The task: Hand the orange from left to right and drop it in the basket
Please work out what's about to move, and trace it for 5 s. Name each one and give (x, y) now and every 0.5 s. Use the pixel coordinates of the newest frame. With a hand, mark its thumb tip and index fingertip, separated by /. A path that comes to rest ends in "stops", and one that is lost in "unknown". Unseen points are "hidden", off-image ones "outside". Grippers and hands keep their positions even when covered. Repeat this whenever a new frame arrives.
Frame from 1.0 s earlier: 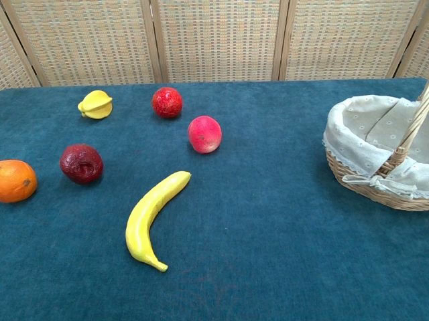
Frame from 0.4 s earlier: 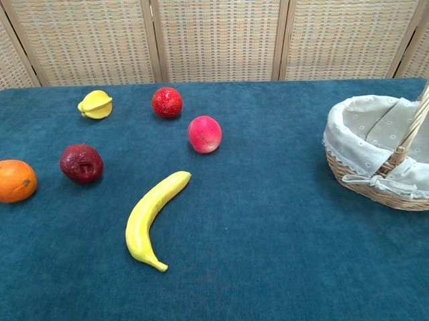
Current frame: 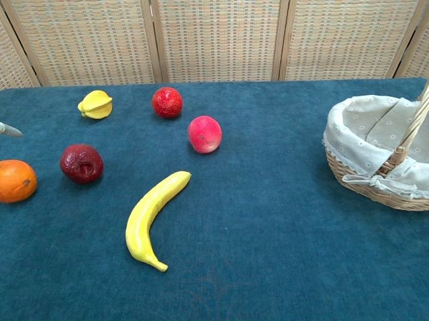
orange: (14, 181) (12, 179) (60, 105) (204, 166) (220, 189) (221, 192) (221, 192) (221, 192) (221, 192) (221, 193) (223, 177)
left robot hand: (0, 194)/(21, 134) (0, 198)/(23, 162) (52, 128)/(76, 83) (190, 187)/(223, 148) (191, 198)/(246, 138) (77, 104)/(99, 23) outside outside outside outside outside
right robot hand: outside outside outside outside outside outside outside outside (260, 139)/(193, 79) (237, 202)/(182, 157) (232, 196)/(201, 166)

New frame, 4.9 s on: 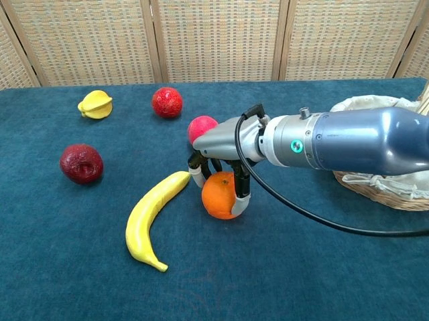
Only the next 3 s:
orange: (224, 195) (219, 103) (368, 51) hidden hidden (423, 154) (409, 161)
right robot hand: (234, 213)/(202, 186) (225, 124)/(196, 87) outside outside outside outside outside

